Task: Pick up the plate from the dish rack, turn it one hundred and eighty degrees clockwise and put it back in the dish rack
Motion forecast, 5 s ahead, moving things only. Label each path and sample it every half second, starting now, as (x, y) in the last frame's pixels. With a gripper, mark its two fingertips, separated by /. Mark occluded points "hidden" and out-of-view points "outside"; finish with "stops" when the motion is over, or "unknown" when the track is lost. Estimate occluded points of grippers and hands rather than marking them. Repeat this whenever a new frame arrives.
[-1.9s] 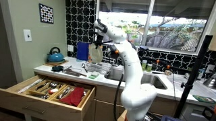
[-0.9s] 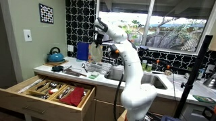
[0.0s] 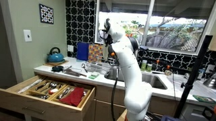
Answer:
cream plate: (108, 53) (106, 55) (104, 59) (104, 61) (104, 62) (104, 62) hidden hidden (104, 62) stops
gripper: (106, 47)/(107, 47) (104, 47)/(104, 47) (103, 47)/(103, 47) (102, 50)/(102, 50) (100, 50)/(103, 51) (100, 52)/(105, 51) (102, 55)/(106, 53) (102, 56)/(105, 54) (103, 61)/(103, 58) (102, 65)/(103, 61) (101, 65)/(102, 60)

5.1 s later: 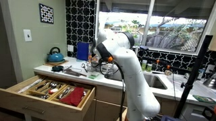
cream plate: (104, 62) (104, 62) (104, 62) (104, 62) (104, 62) (104, 61) (104, 61) (104, 61) (104, 59) (103, 55) (103, 54)
gripper: (101, 65)/(102, 60) (100, 65)/(102, 60) (101, 65)/(102, 61) (100, 63)/(102, 59) (100, 61)/(102, 58) (102, 59)/(104, 56) (103, 60)/(105, 58) (104, 58)/(104, 58) (104, 55)/(104, 55) (103, 52)/(103, 51) (102, 51)/(103, 51)

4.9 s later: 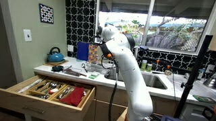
cream plate: (103, 54) (104, 53) (105, 55) hidden hidden hidden (103, 62) (103, 63) (102, 64) stops

